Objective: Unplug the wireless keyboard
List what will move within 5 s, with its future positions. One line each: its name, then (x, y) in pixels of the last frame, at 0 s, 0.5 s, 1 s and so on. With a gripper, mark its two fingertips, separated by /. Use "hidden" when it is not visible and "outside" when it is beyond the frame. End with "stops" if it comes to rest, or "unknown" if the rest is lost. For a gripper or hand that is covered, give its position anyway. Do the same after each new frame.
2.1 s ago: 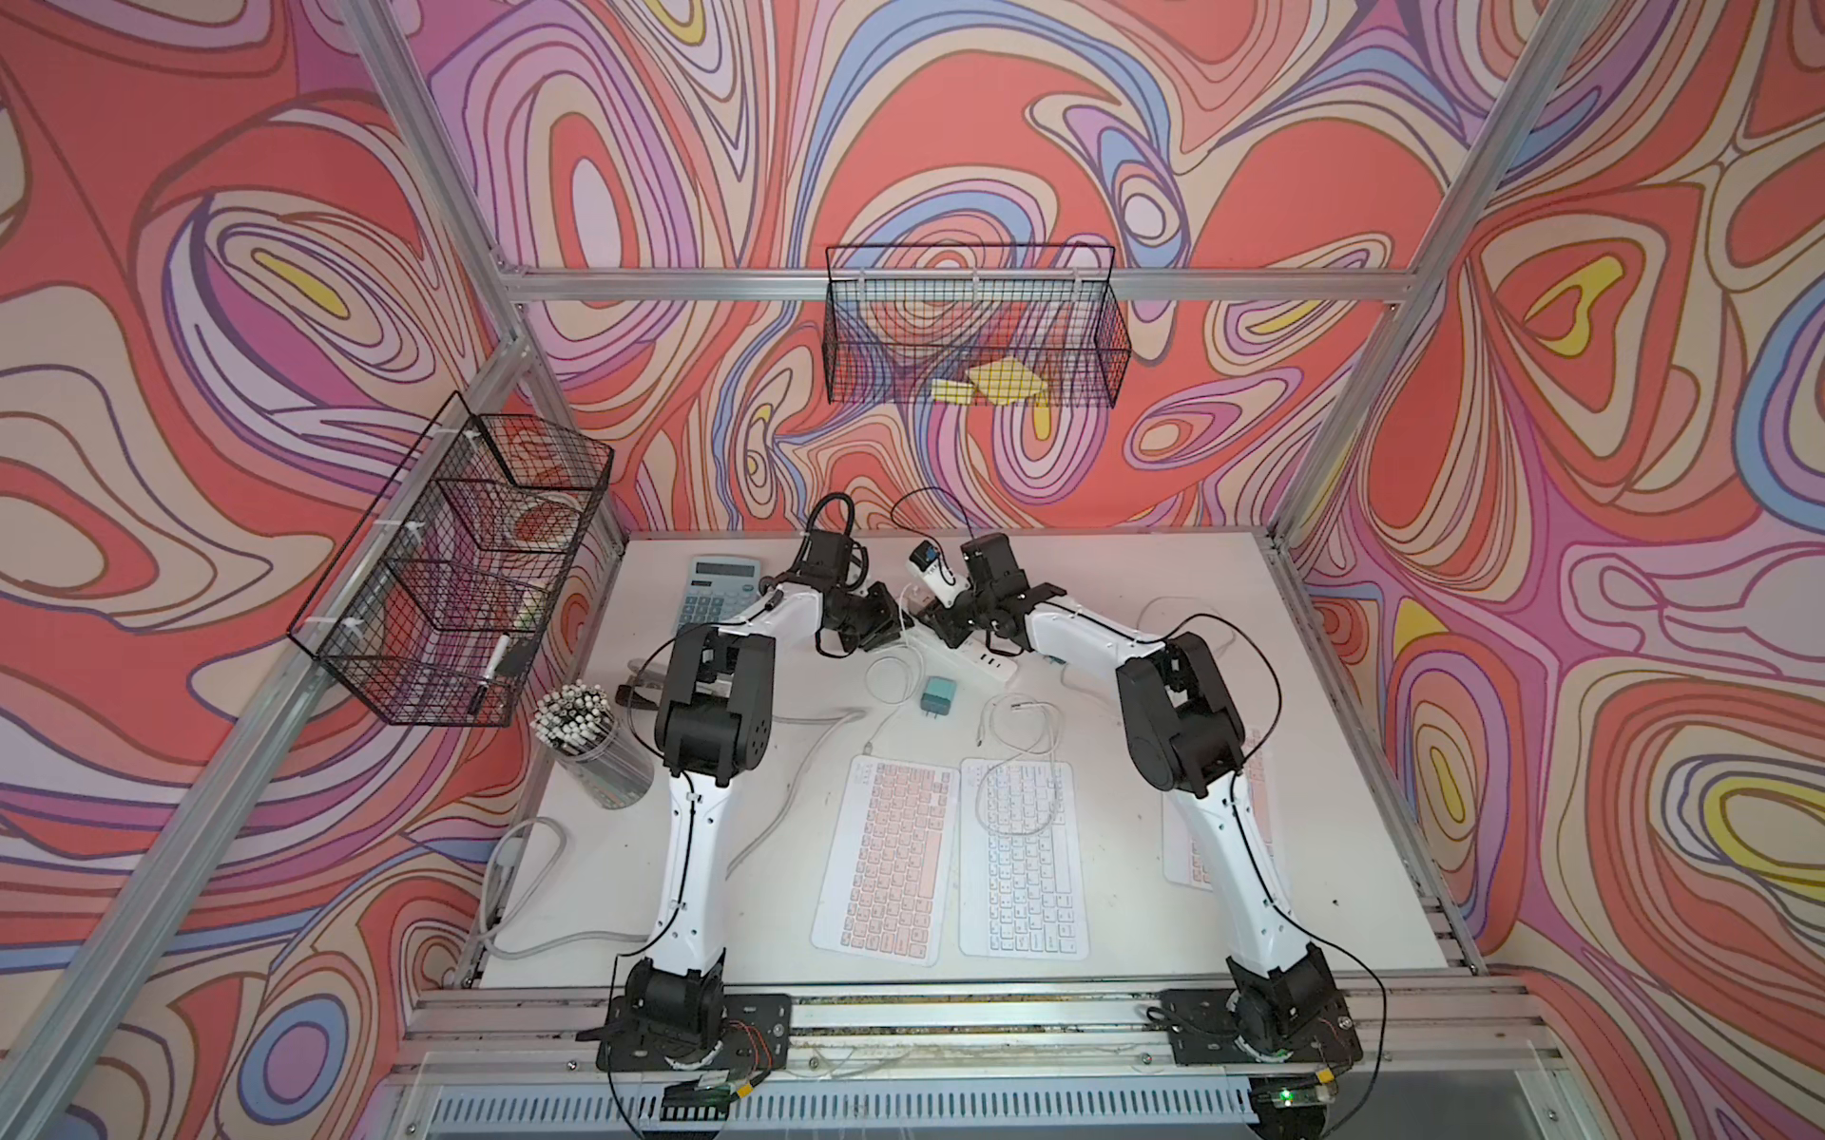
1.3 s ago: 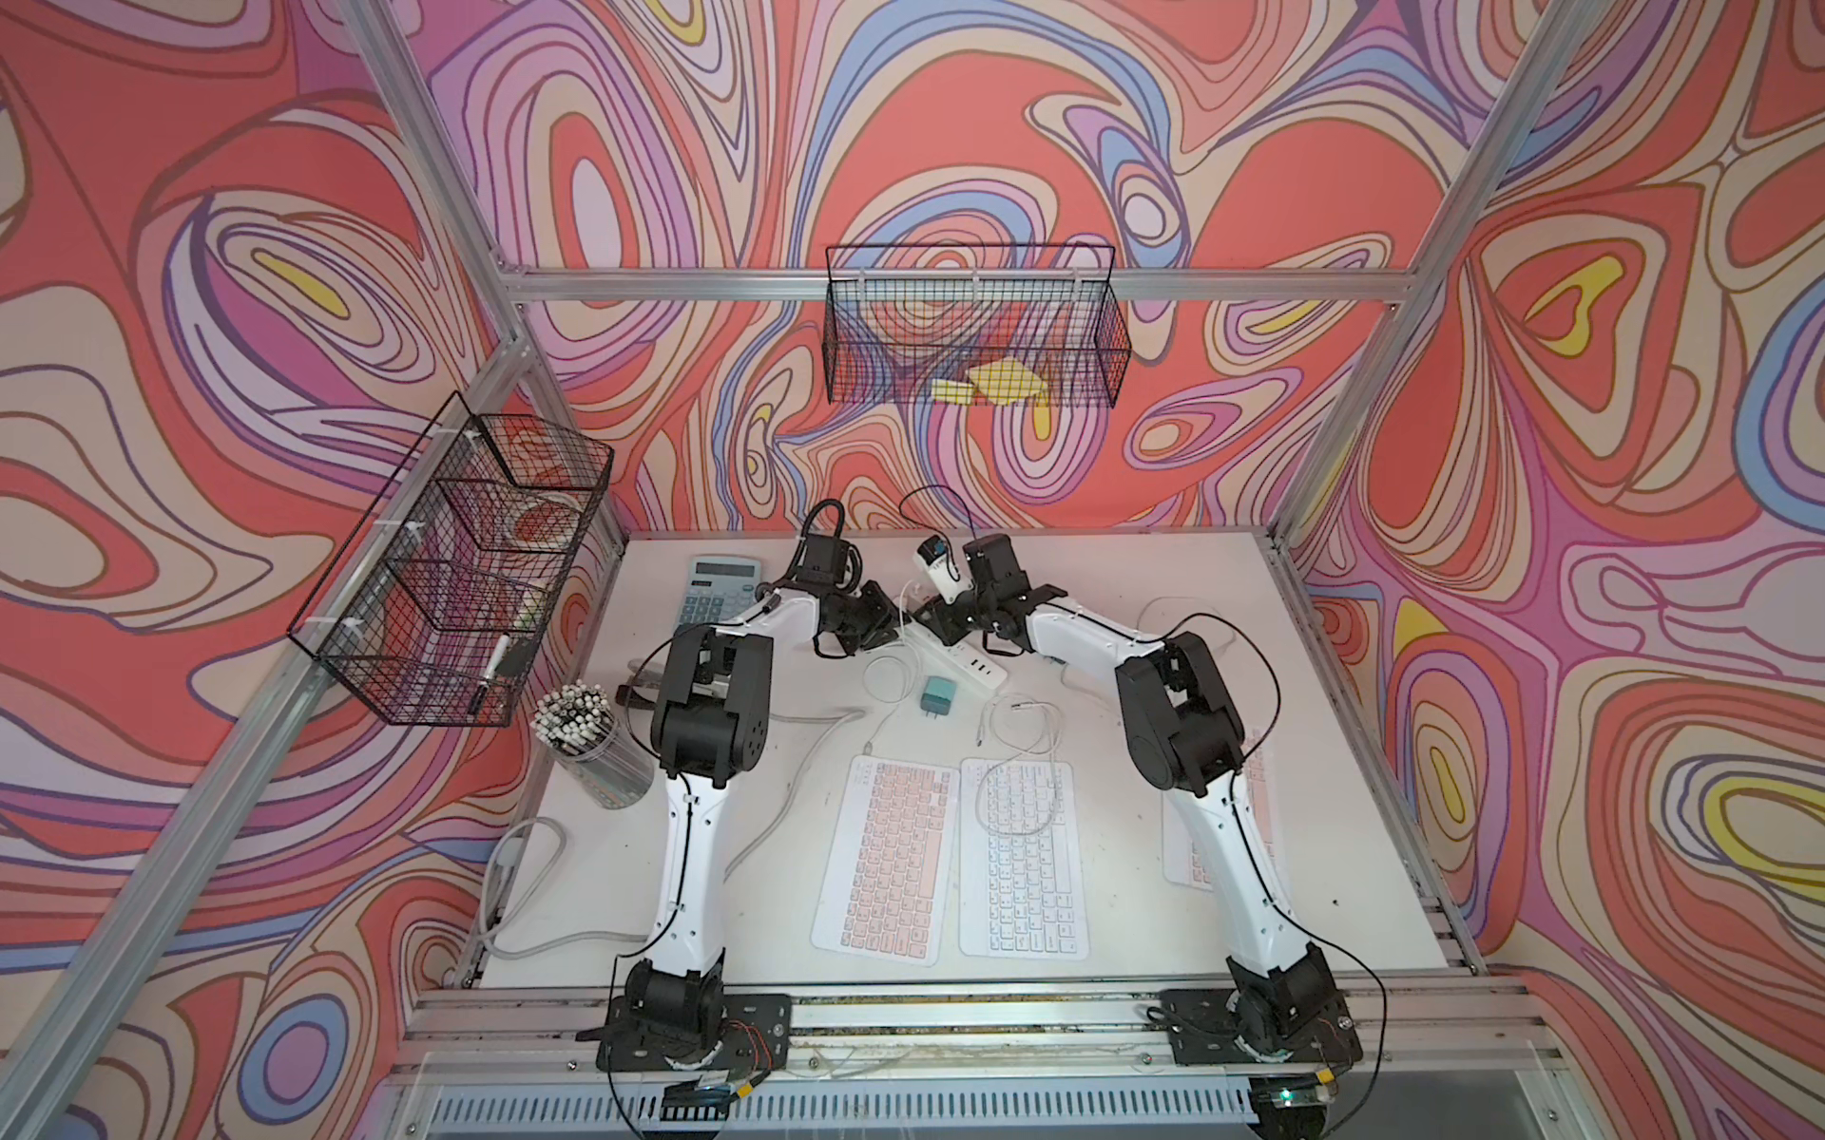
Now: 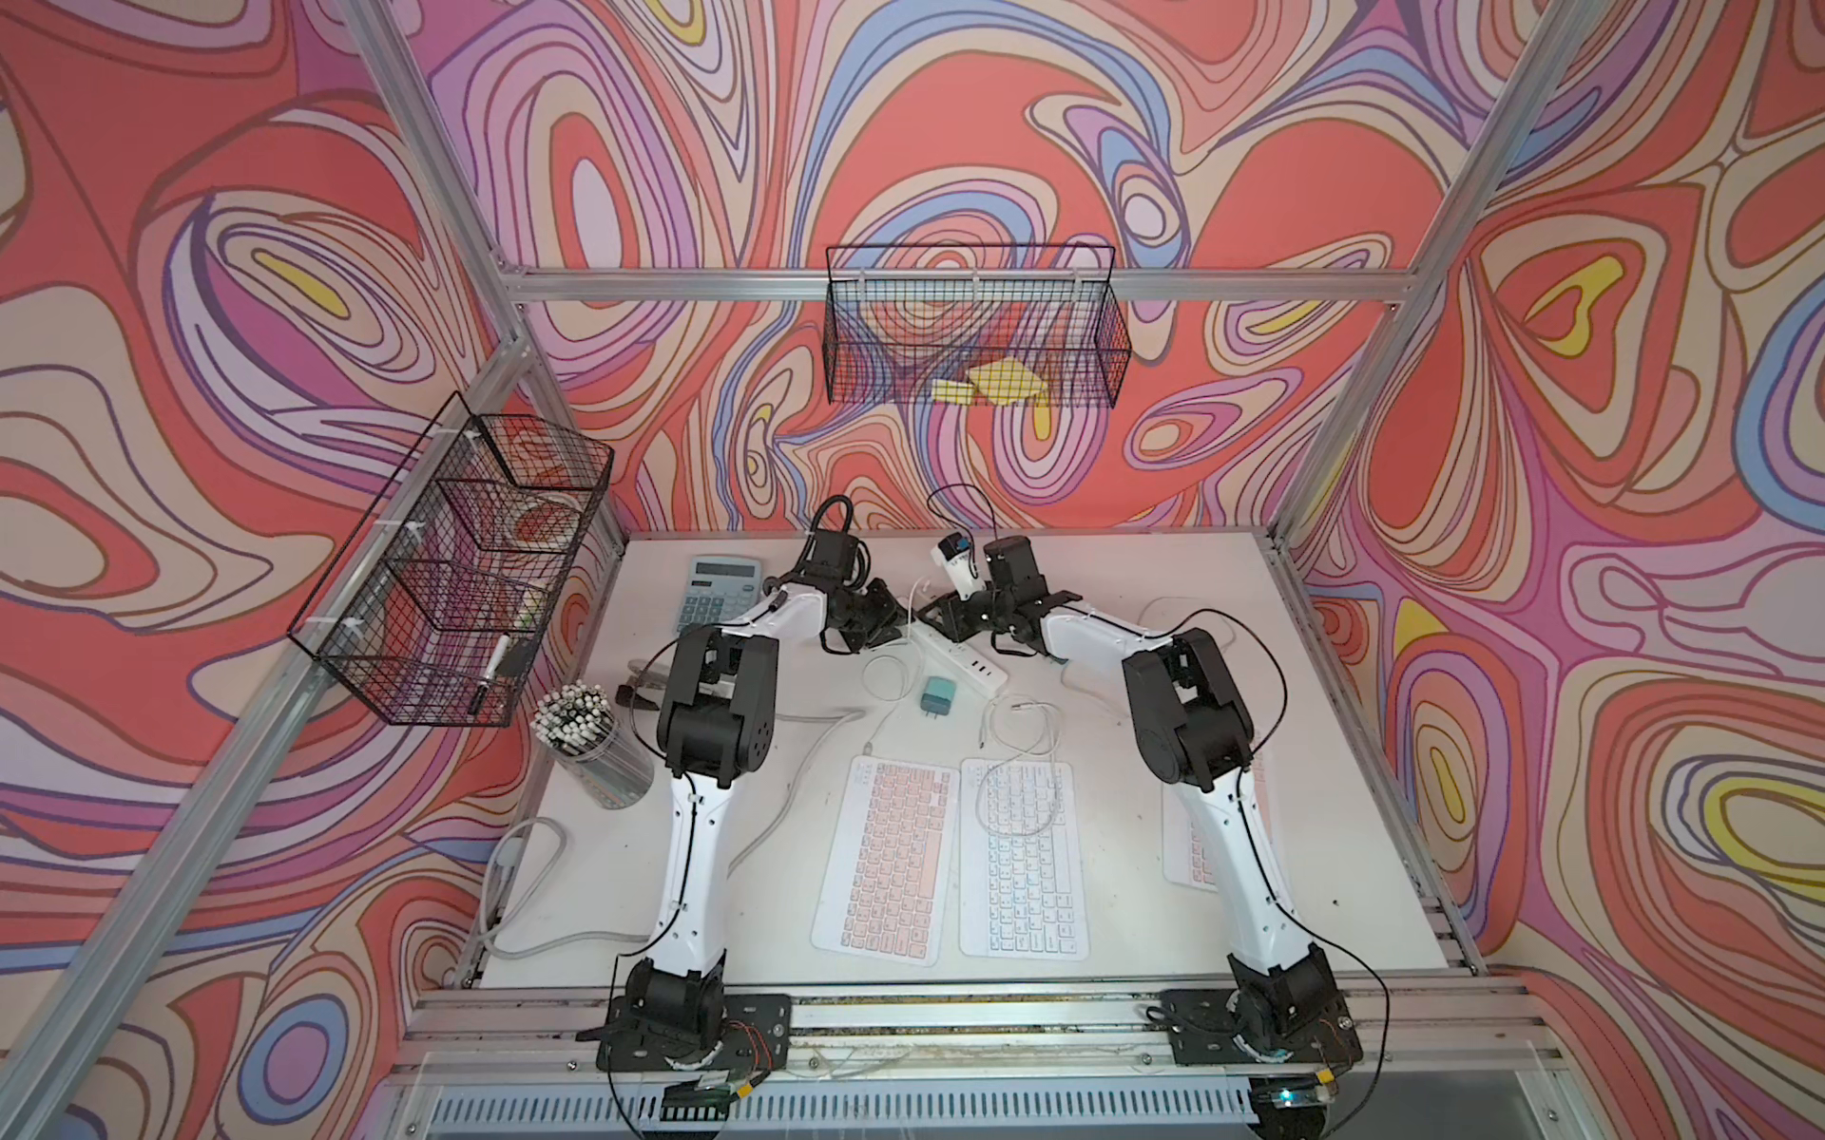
robot's left gripper: (903, 637)/(915, 624) (904, 636)/(916, 621) (903, 635)/(915, 620) (904, 633)/(915, 620) (890, 647)/(902, 632) (858, 612)/(873, 593) (846, 571)/(856, 555) (866, 589)/(870, 578) (883, 586)/(886, 578) (901, 592)/(903, 587) (902, 590)/(903, 586)

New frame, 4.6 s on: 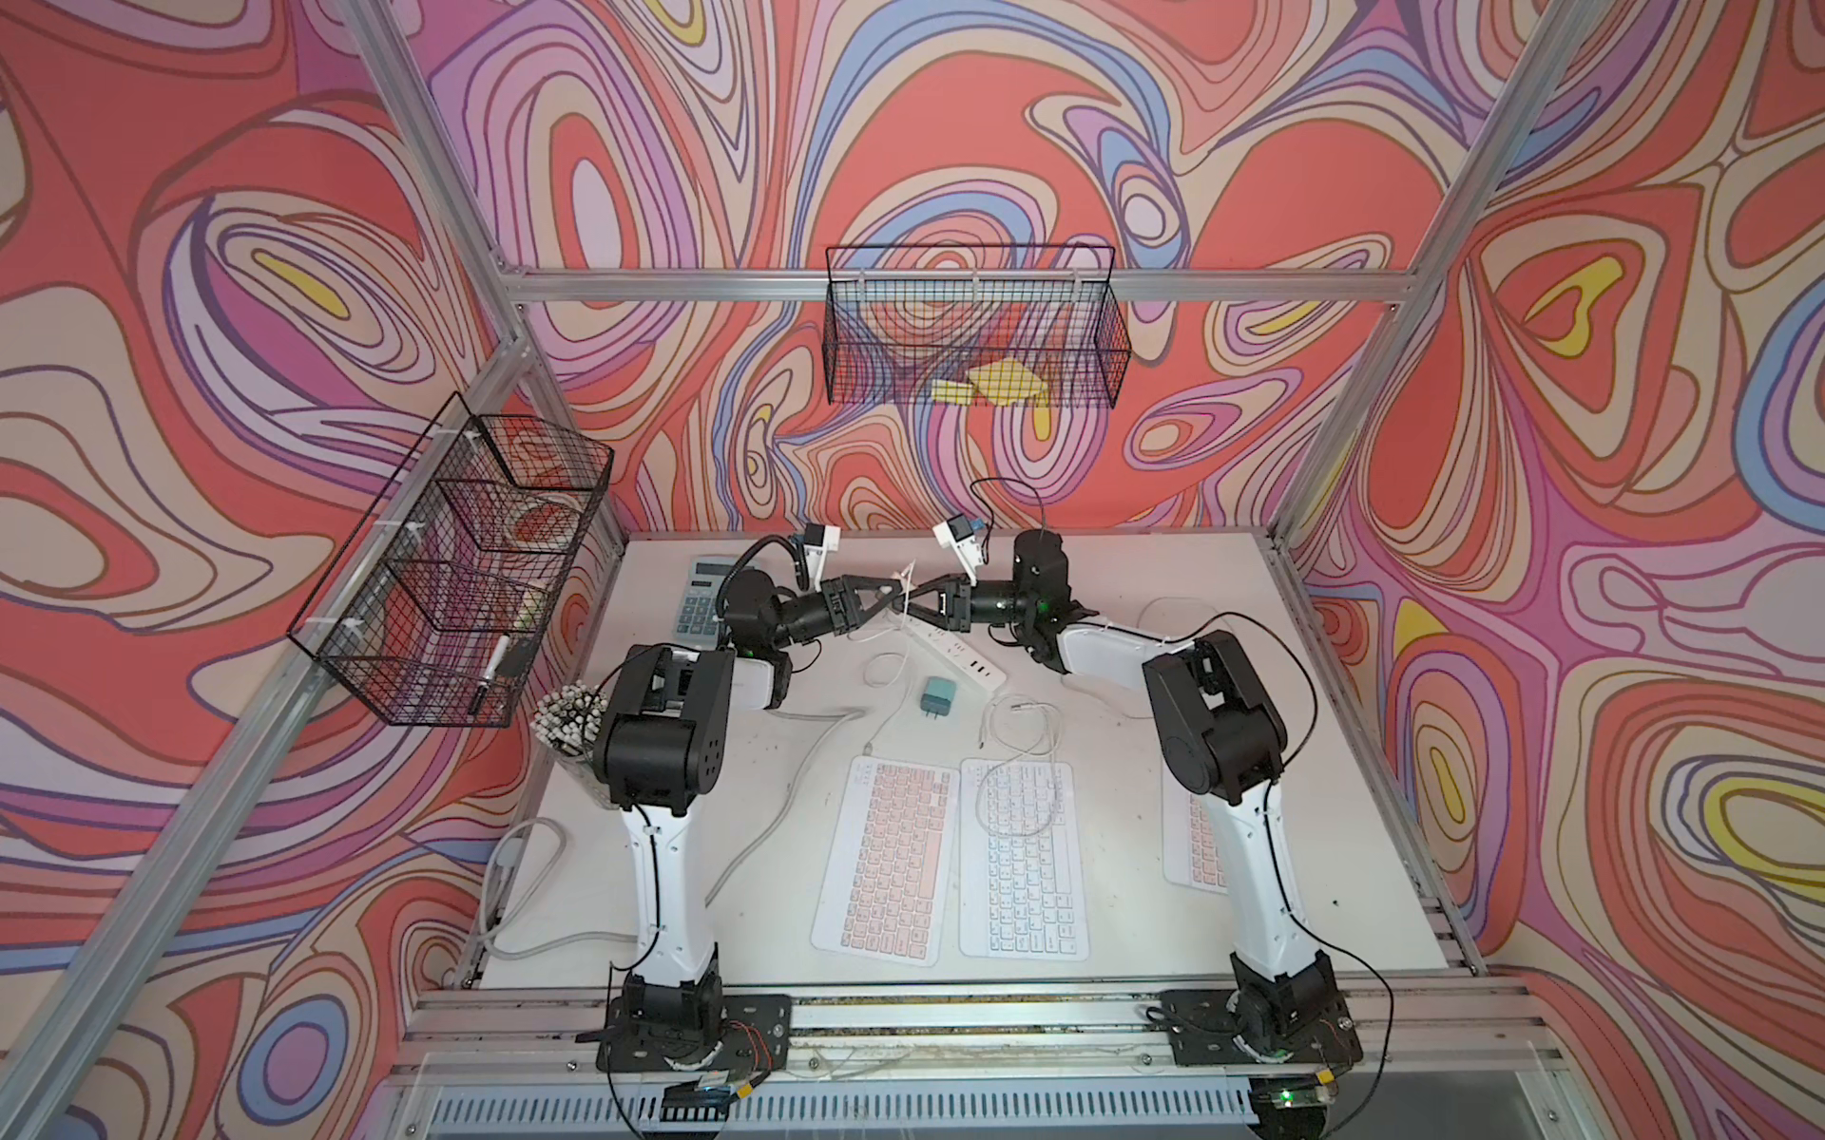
pink charger cube: (898, 598) (900, 598) (897, 596) (900, 618) (902, 626) (904, 629) (902, 634) (895, 641) (875, 631) (848, 626) (828, 646)
robot's left gripper: (901, 591)/(903, 587) (902, 589)/(904, 586) (896, 581)/(900, 578) (892, 616)/(903, 617) (890, 621)/(902, 626) (896, 618)/(909, 624) (896, 621)/(909, 627) (888, 629)/(902, 635) (883, 622)/(897, 628) (837, 606)/(851, 605) (820, 645)/(832, 639)
robot's right gripper: (893, 604)/(896, 600) (898, 602)/(899, 600) (920, 607)/(924, 604) (927, 566)/(937, 568) (918, 583)/(929, 590) (906, 603)/(912, 608) (907, 604)/(908, 607) (904, 610)/(905, 612) (940, 583)/(941, 585) (893, 612)/(894, 613) (865, 637)/(868, 638)

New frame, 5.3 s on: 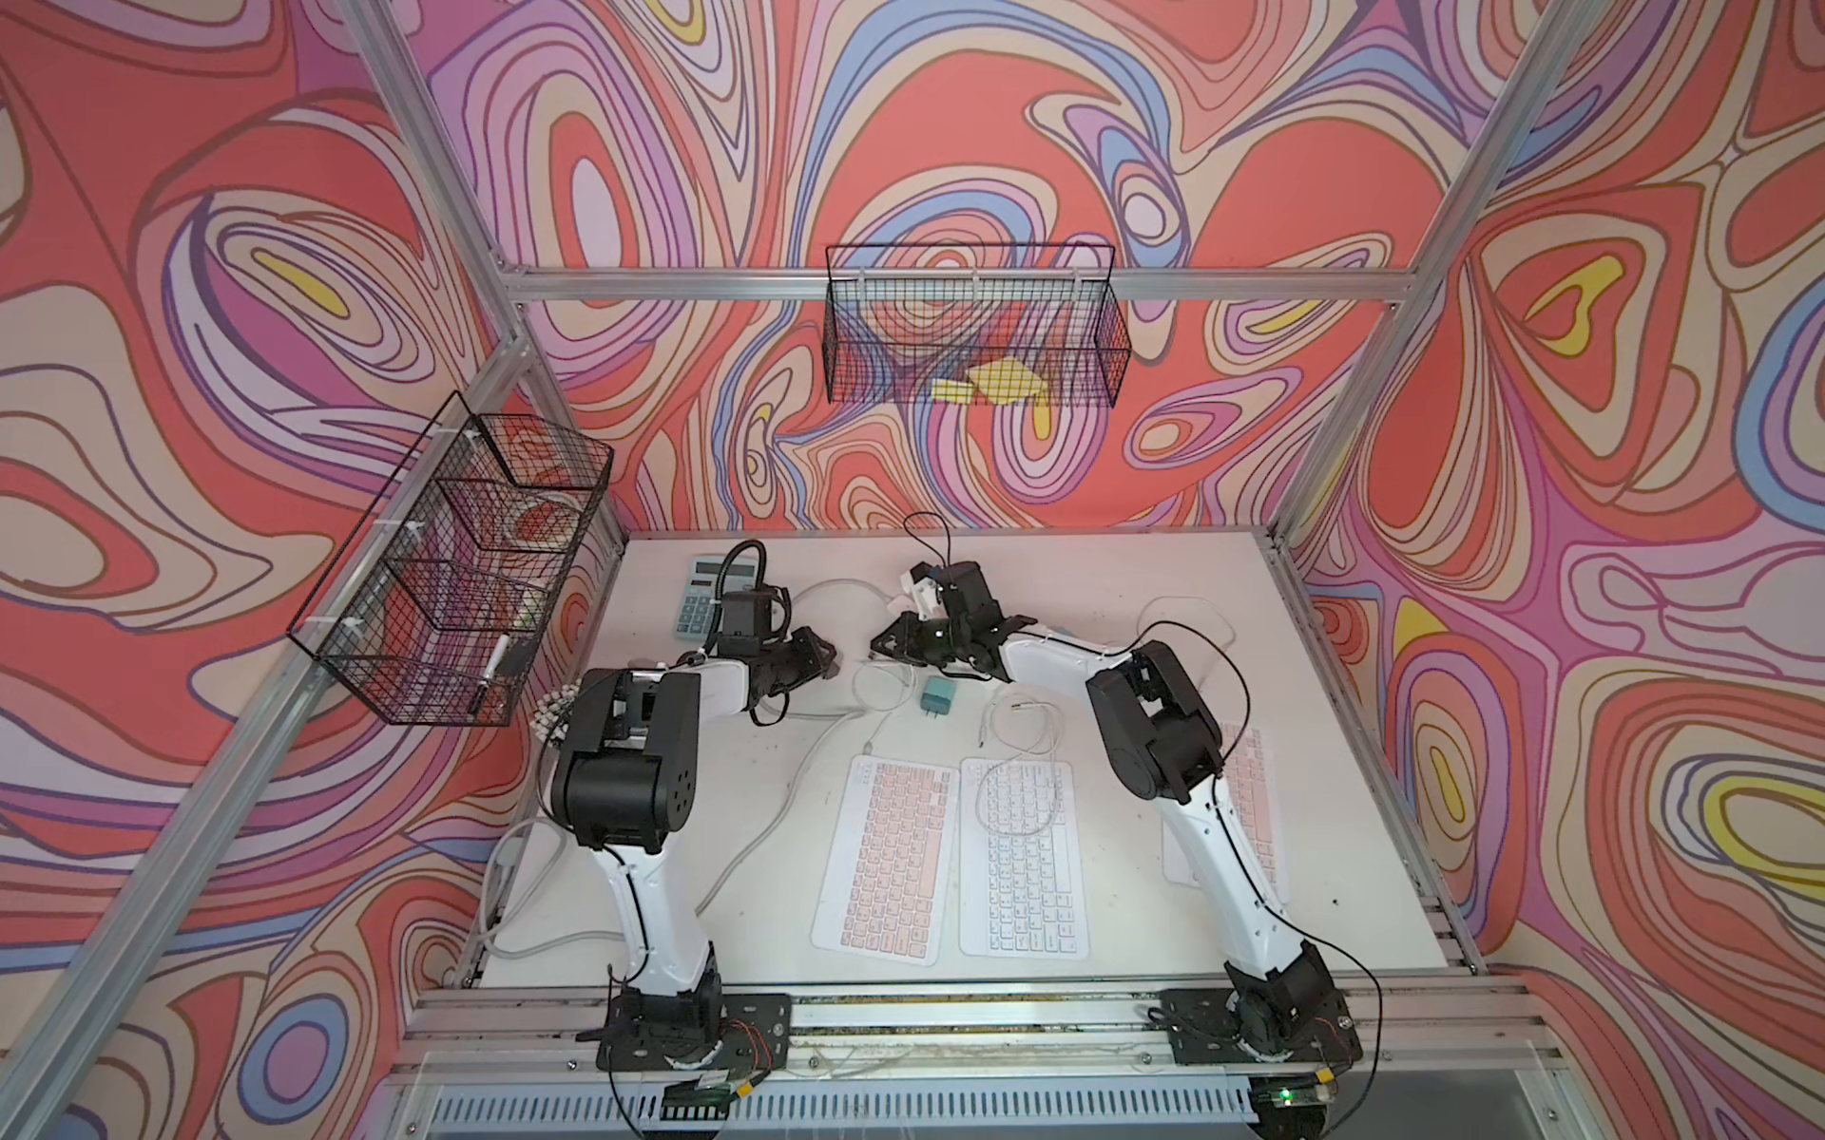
robot's left gripper: (822, 658)/(833, 651) (812, 656)/(829, 645) (797, 662)/(824, 647) (779, 653)/(812, 639) (798, 739)/(833, 729) (799, 787)/(830, 775) (803, 804)/(832, 792) (804, 814)/(833, 802) (807, 816)/(836, 803) (830, 804)/(851, 795) (874, 841)/(891, 836)
robot's right gripper: (872, 644)/(876, 646) (877, 637)/(894, 636) (889, 626)/(910, 622) (881, 637)/(901, 632) (891, 715)/(912, 712) (877, 739)/(897, 738) (864, 753)/(884, 752) stops

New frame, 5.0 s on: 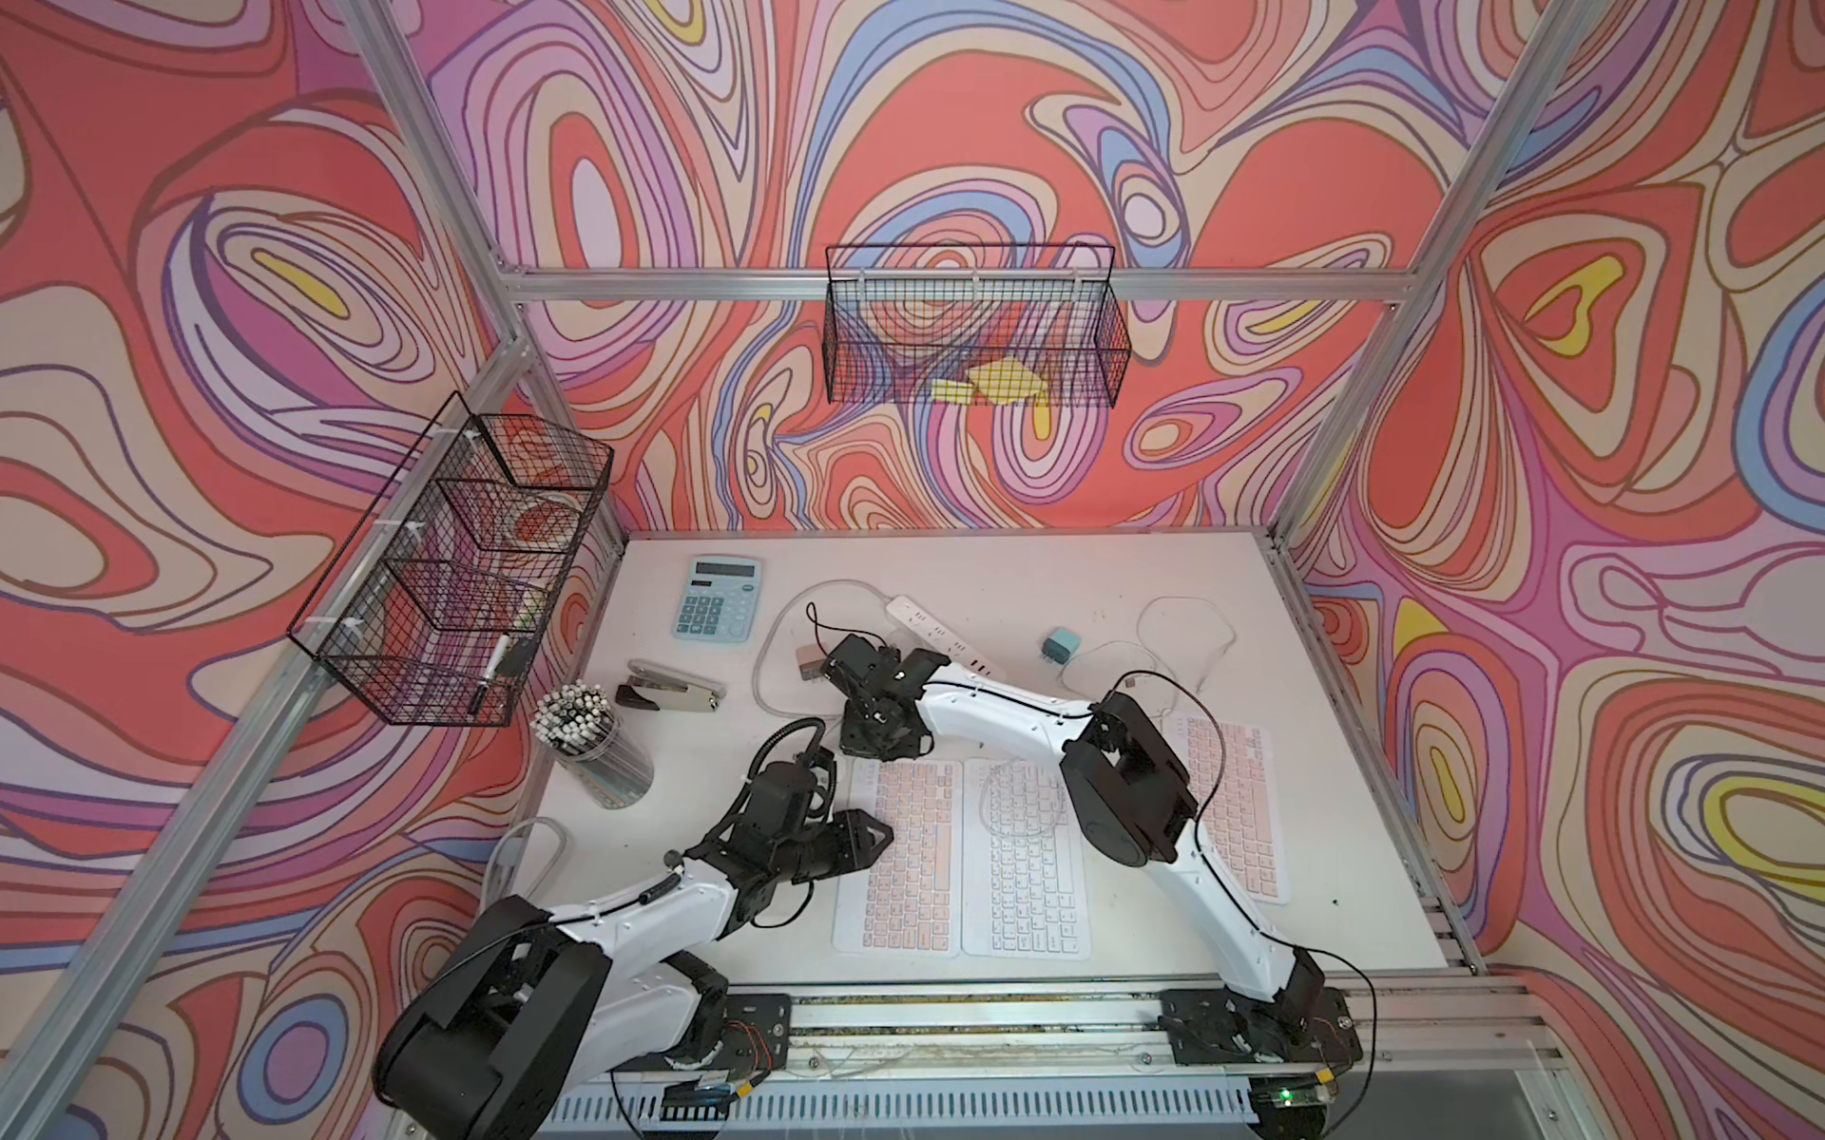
pink keyboard: (904, 855) (904, 855) (906, 854) (914, 850) (922, 842) (928, 836) (934, 831) (938, 830) (938, 834) (906, 849) (893, 849)
white keyboard: (1024, 858) (1024, 858) (1025, 858) (1033, 858) (1040, 858) (1049, 858) (1057, 857) stops
robot's left gripper: (874, 841)/(891, 836) (885, 851)/(913, 858) (896, 863)/(925, 882) (907, 861)/(934, 877) (908, 859)/(936, 873) (915, 852)/(943, 864) (921, 850)/(949, 861) (932, 858)/(959, 870) (919, 857)/(946, 866) (870, 860)/(899, 869) (856, 777)/(891, 781)
robot's right gripper: (865, 750)/(870, 750) (861, 750)/(866, 751) (857, 749)/(862, 750) (870, 742)/(875, 744) (872, 738)/(877, 740) (871, 735)/(876, 736) (866, 735)/(870, 734) (864, 701)/(869, 701) (886, 706)/(901, 707) (906, 682)/(931, 687) (997, 656)/(1022, 664)

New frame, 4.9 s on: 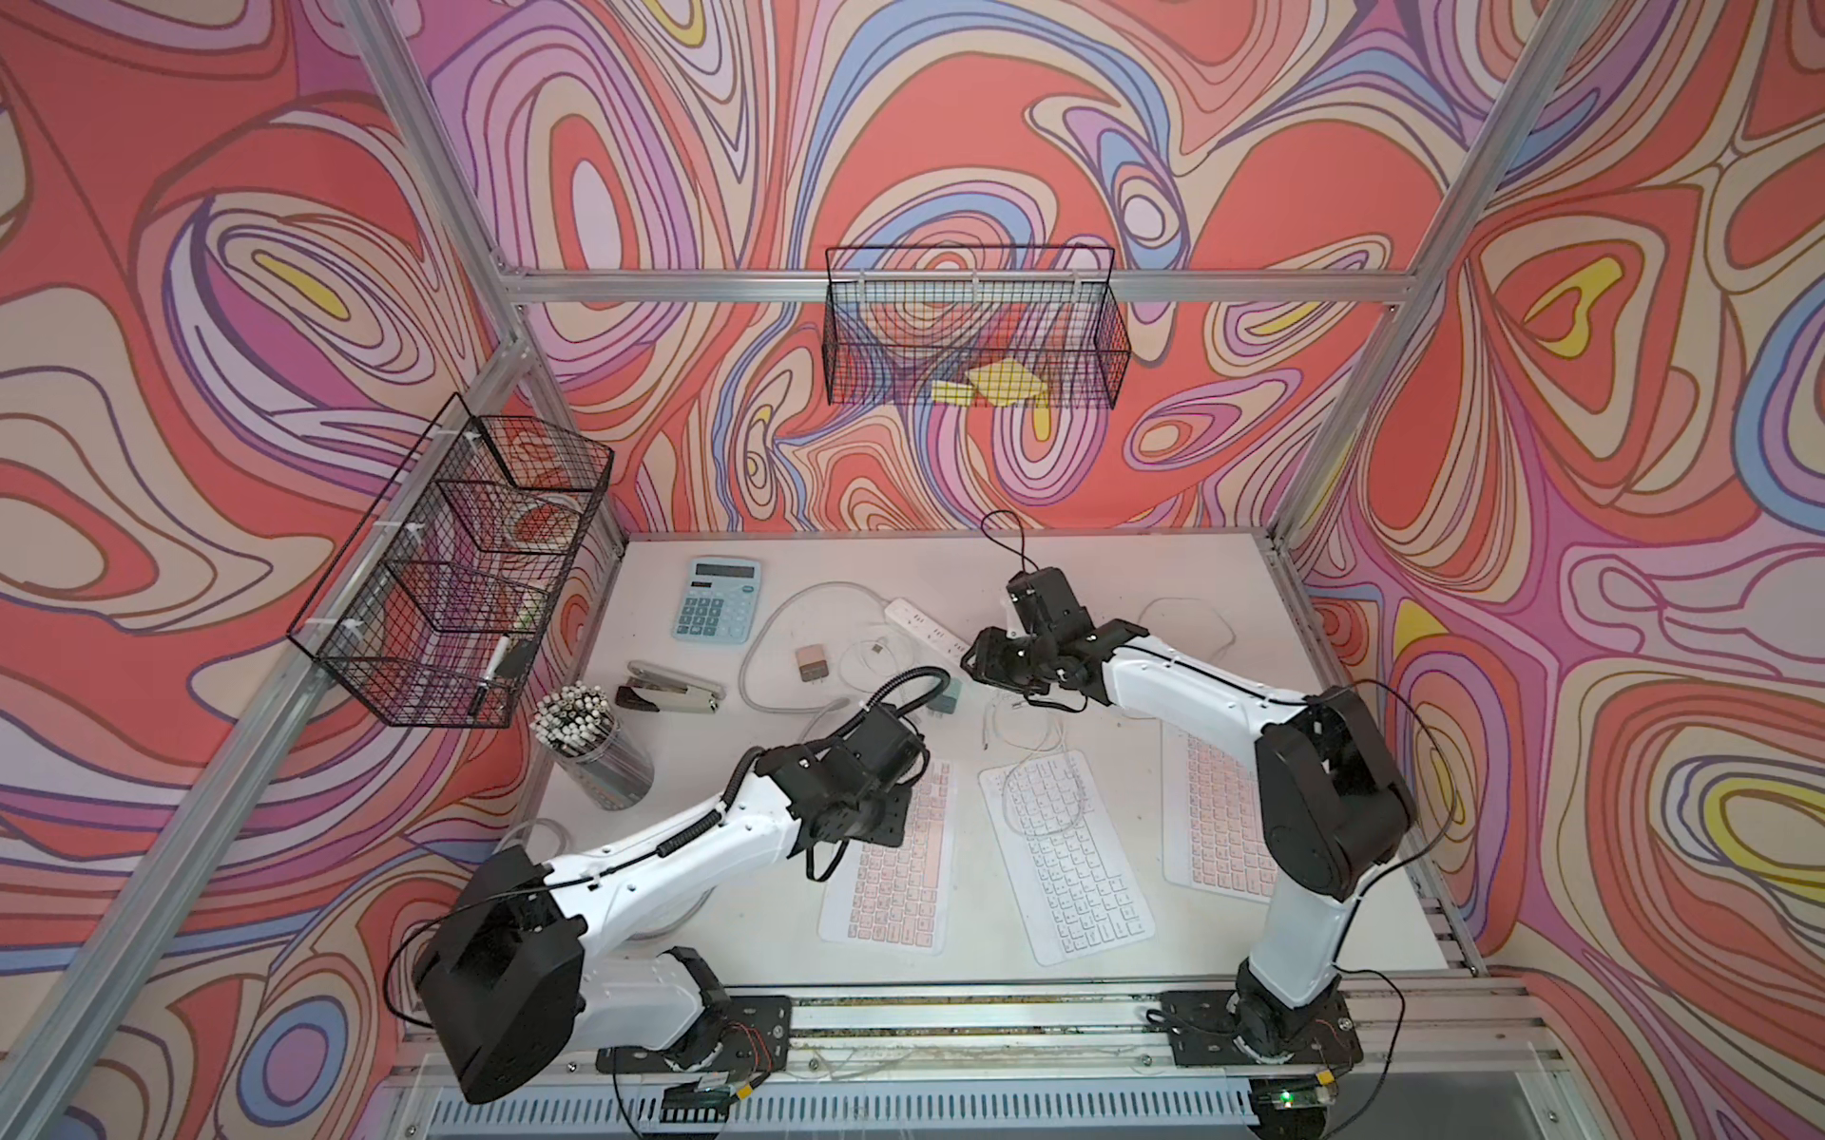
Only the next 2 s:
robot's left gripper: (866, 805)/(898, 812) (798, 716)/(862, 716) (697, 690)/(766, 671) (692, 729)/(753, 713) (703, 674)/(763, 671)
robot's right gripper: (964, 661)/(988, 668) (1075, 625)/(1117, 633) (1149, 643)/(1215, 660) (1179, 658)/(1248, 676) (1179, 656)/(1248, 672)

